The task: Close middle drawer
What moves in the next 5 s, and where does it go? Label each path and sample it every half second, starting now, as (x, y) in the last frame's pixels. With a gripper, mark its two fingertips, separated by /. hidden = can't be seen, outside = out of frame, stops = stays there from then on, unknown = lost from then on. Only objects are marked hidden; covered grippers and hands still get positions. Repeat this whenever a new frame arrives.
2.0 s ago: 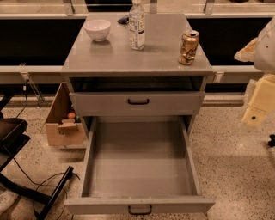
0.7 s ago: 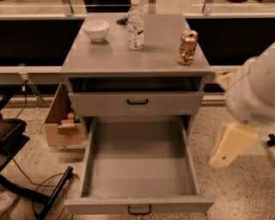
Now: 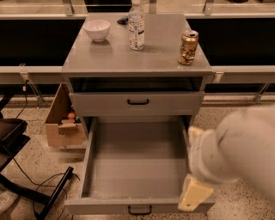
gray drawer with black handle: (139, 163) (139, 163) (139, 163) (139, 163) (139, 163) (139, 163) (139, 163) (139, 160) (140, 157) (140, 154) (139, 150)
robot gripper: (191, 129)/(185, 209) (187, 177)/(183, 217) outside outside outside outside outside outside outside (171, 196)/(167, 204) (168, 189)/(164, 197)

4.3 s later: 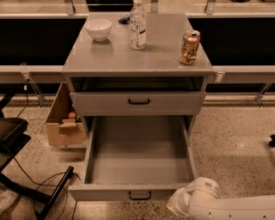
gray drawer with black handle: (140, 155) (139, 151) (139, 148) (139, 144) (139, 138) (138, 131) (138, 125) (138, 120) (138, 116) stops
robot gripper: (172, 198)/(168, 207) (169, 191)/(165, 200) (166, 185)/(162, 193) (164, 178)/(160, 185) (165, 170)/(161, 178) (166, 163)/(162, 170) (166, 154)/(162, 161) (165, 143)/(161, 151) (167, 137)/(163, 145) stops

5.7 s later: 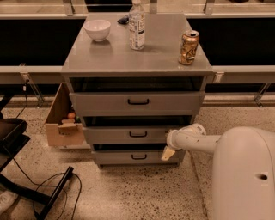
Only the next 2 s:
robot gripper: (169, 131)/(164, 159) (167, 133)/(163, 153) (169, 140)/(167, 152) (177, 147)/(177, 157) (192, 153)/(194, 166)

